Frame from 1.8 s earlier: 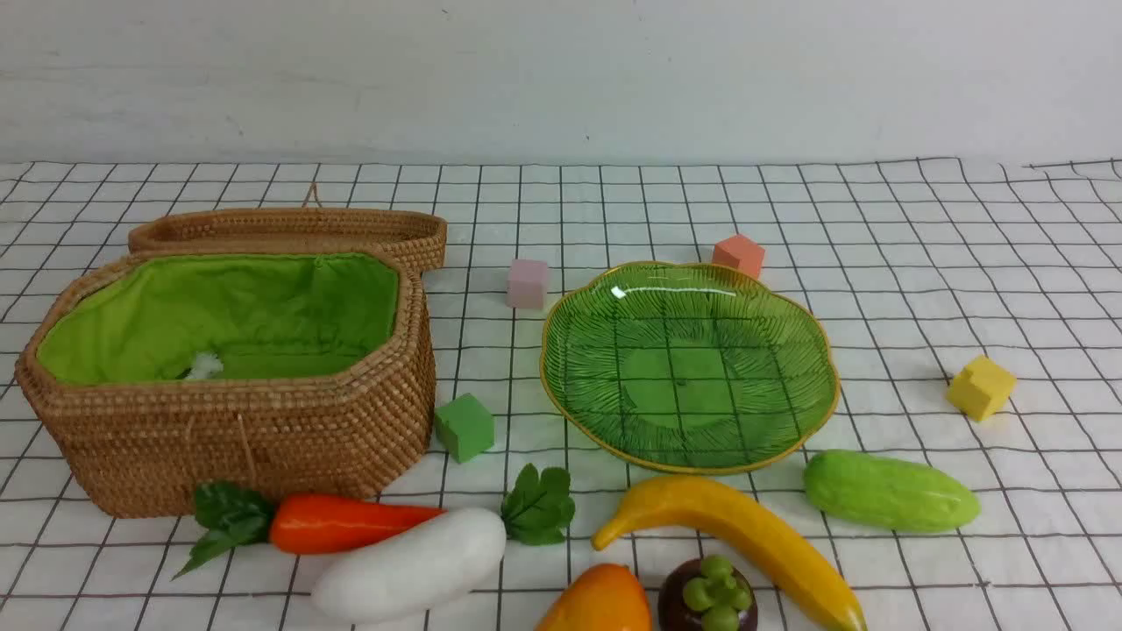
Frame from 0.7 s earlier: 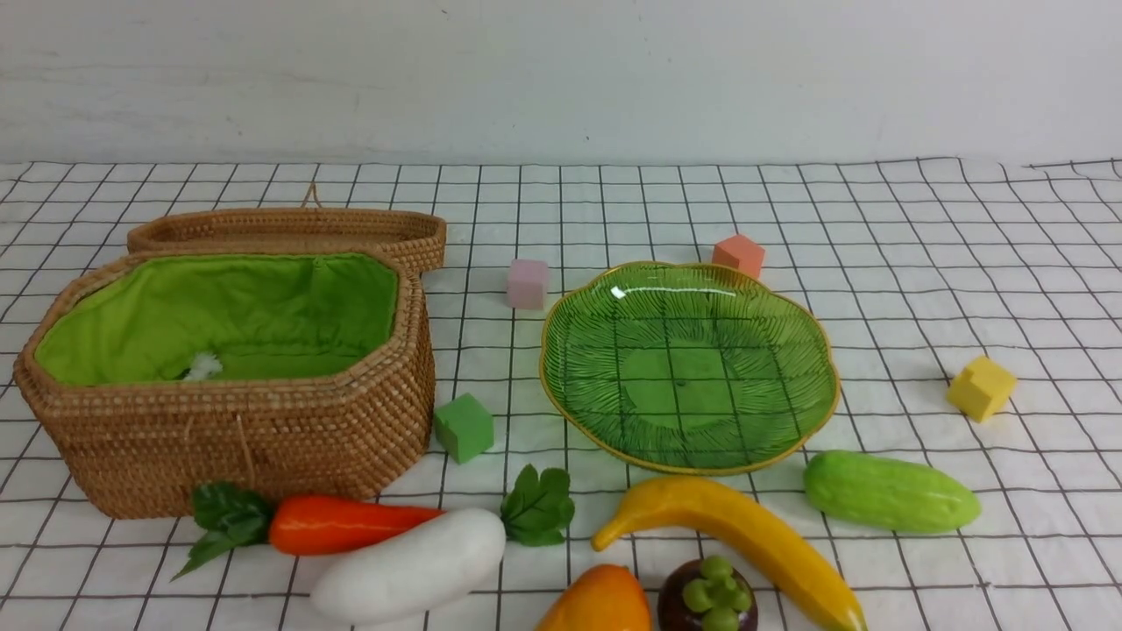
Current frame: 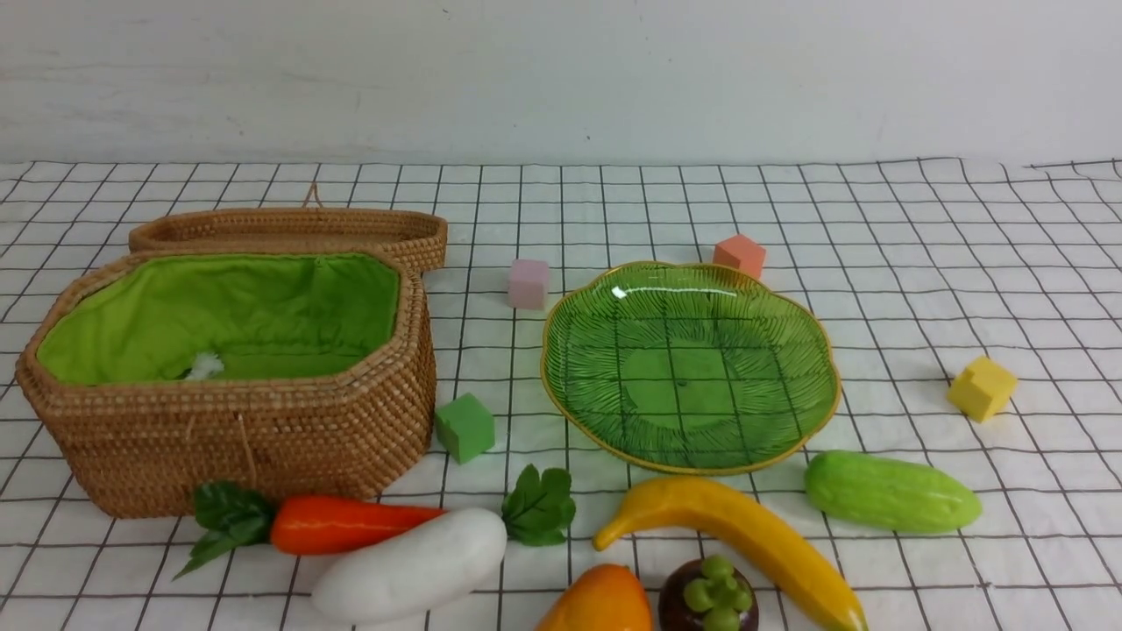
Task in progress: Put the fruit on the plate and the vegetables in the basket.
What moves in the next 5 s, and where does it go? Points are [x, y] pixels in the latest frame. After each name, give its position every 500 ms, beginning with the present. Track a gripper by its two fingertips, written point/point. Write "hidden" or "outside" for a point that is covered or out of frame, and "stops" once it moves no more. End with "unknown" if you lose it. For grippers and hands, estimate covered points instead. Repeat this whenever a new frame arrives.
white radish with leaves: [431, 554] [431, 554] [431, 554] [430, 554] [447, 570] [470, 592] [473, 597] [458, 537] [341, 359] [209, 235] [263, 321]
robot's left gripper: outside [73, 410]/[118, 397] [314, 508]/[368, 529] [381, 512]/[451, 575] [399, 541]/[434, 578] [419, 513]/[419, 513] [413, 566]/[477, 625] [416, 621]/outside [296, 219]/[357, 289] [188, 230]/[222, 299] [178, 214]/[239, 293]

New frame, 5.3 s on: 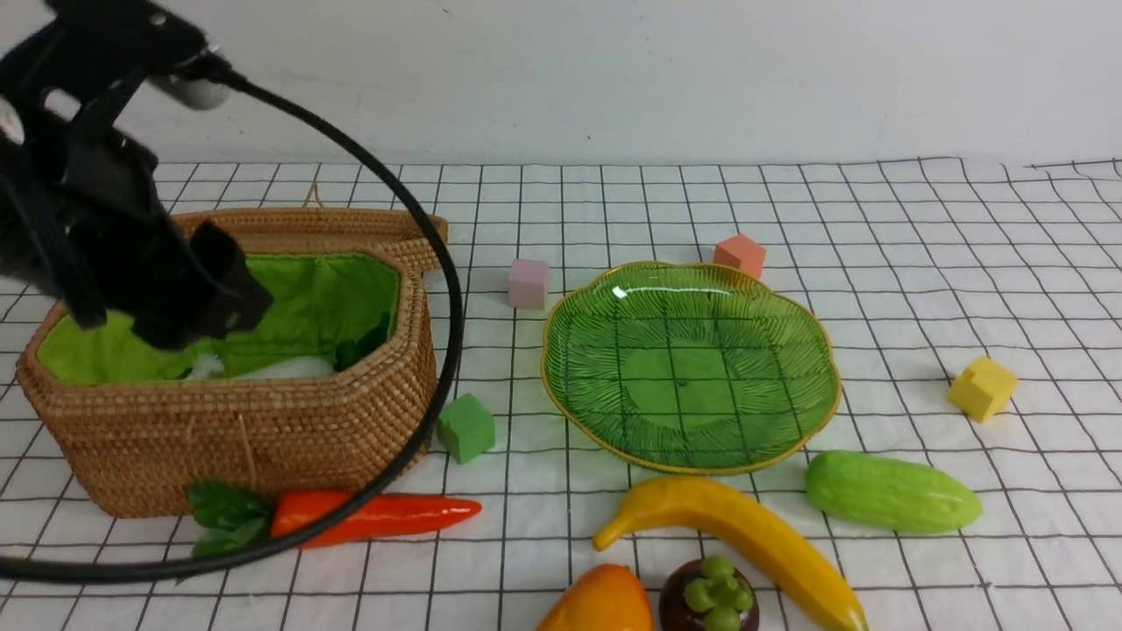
orange carrot with leaves: [331, 521] [331, 521] [335, 523] [337, 524] [337, 523] [337, 526] [337, 539] [332, 557] [251, 477] [170, 265] [268, 358]
robot's left gripper: [177, 260]/[253, 308] [147, 597]/[227, 559] [220, 568]/[285, 518] [341, 488]/[405, 523] [421, 456]/[443, 528] [434, 478]/[451, 537] [441, 498]/[452, 535] [449, 524]/[456, 550] [388, 440]/[393, 471] [297, 227]/[305, 257] [323, 241]/[343, 296]

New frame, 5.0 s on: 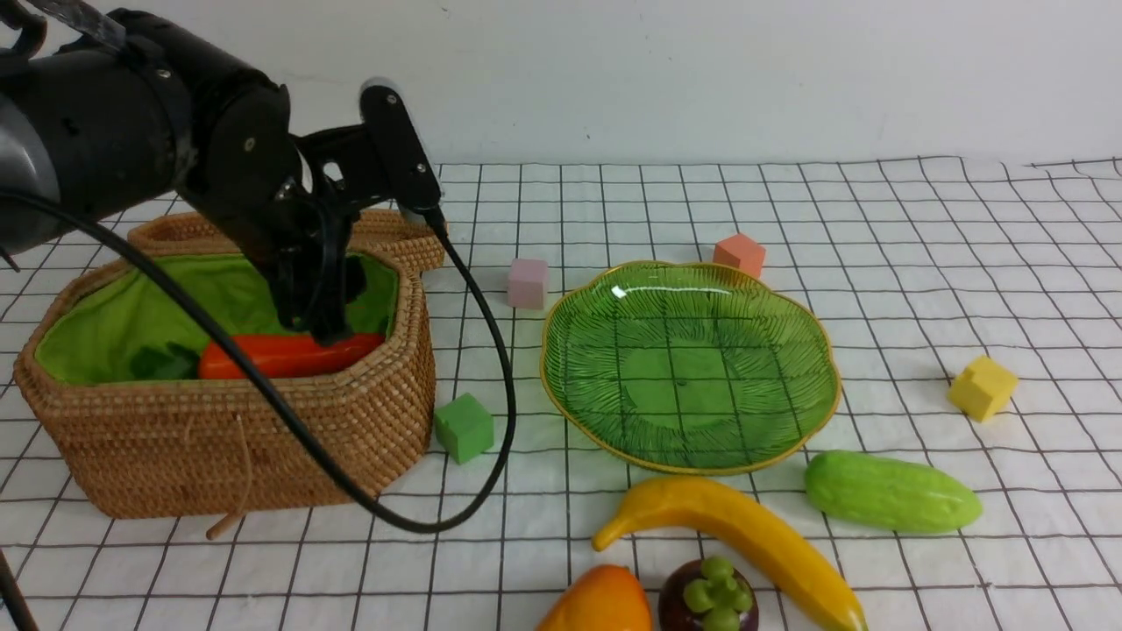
robot's left gripper: [323, 241]/[343, 296] [250, 184]/[298, 264] [2, 350]/[6, 353] [118, 595]/[118, 595] [120, 501]/[120, 501] outside outside stops

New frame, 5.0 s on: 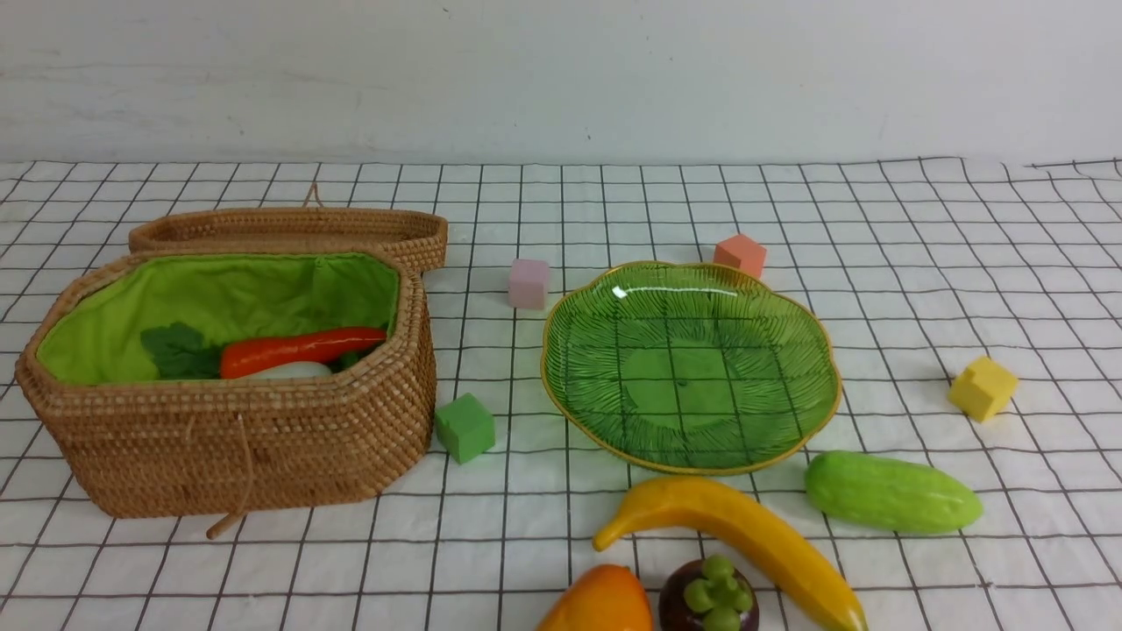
yellow banana: [745, 536] [745, 536] [745, 536] [745, 536] [744, 528] [734, 444] [725, 268] [700, 335] stops
green cucumber: [891, 491] [891, 491] [891, 491] [891, 491] [891, 491] [891, 491] [891, 491] [891, 491] [888, 493] [832, 478] [528, 235]
robot's right gripper: outside outside [927, 505]/[968, 493] [786, 607]/[852, 561] [792, 617]/[828, 593] [784, 522]/[820, 497] [751, 349]/[787, 345] [799, 351]/[875, 320] [914, 491]/[943, 430] [859, 558]/[876, 513] [718, 231]/[742, 194]

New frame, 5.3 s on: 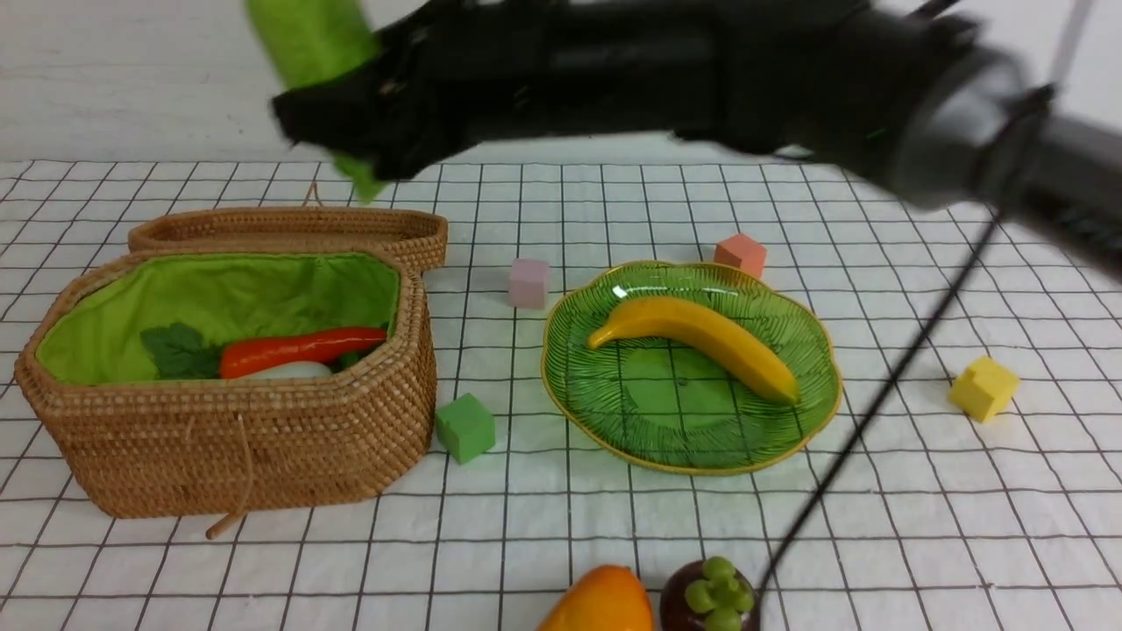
green cucumber: [326, 74] [272, 214] hidden hidden hidden hidden hidden hidden hidden hidden hidden
purple mangosteen: [708, 603] [708, 603] [708, 603] [708, 603] [708, 603] [708, 603] [705, 603] [745, 424] [675, 373] [658, 368] [657, 370]
robot's right gripper: [267, 124]/[310, 81] [226, 270]/[273, 238] [360, 255]/[410, 199] [669, 388]/[738, 355] [671, 613]/[757, 605] [670, 600]/[758, 601] [665, 608]/[742, 607] [713, 414]/[784, 428] [638, 357]/[697, 368] [651, 343]/[723, 351] [600, 532]/[694, 532]

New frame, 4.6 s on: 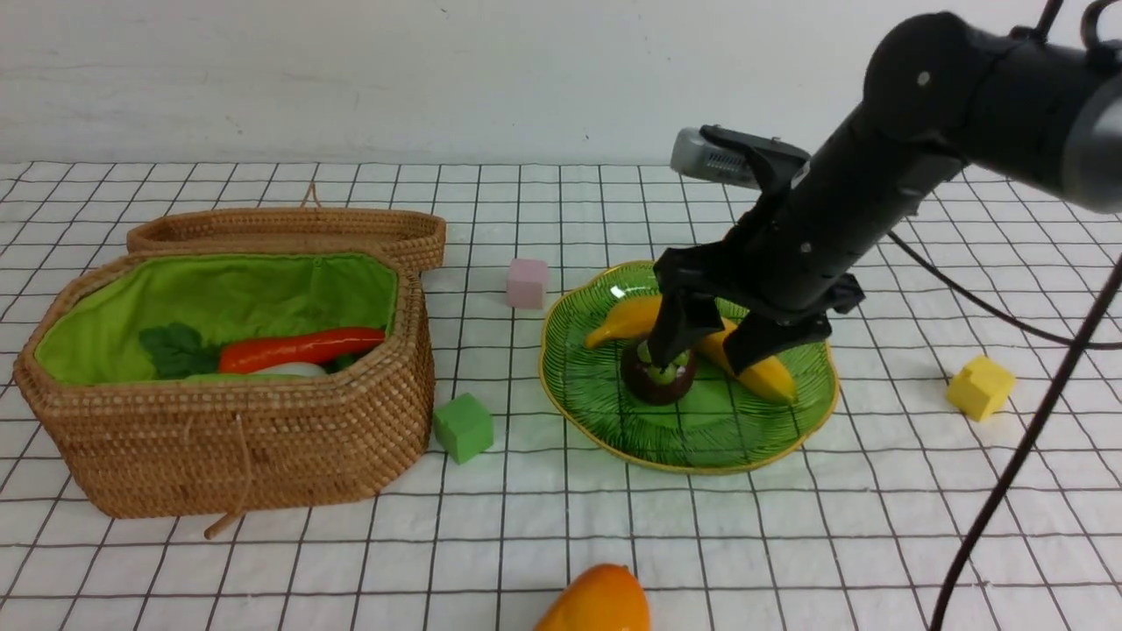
purple mangosteen: [657, 370] [657, 370] hidden [658, 368] [658, 357] [659, 347] stops
orange mango: [591, 619] [591, 619] [592, 612] [602, 571] [631, 488] [661, 405] [674, 402] stops
robot's right gripper: [652, 356]/[721, 359] [582, 563]/[681, 561] outside outside/[624, 627] [662, 410]/[714, 372] [675, 427]/[730, 367] [904, 263]/[928, 255] [1063, 494]/[1063, 494] [1086, 524]/[1087, 524] outside outside

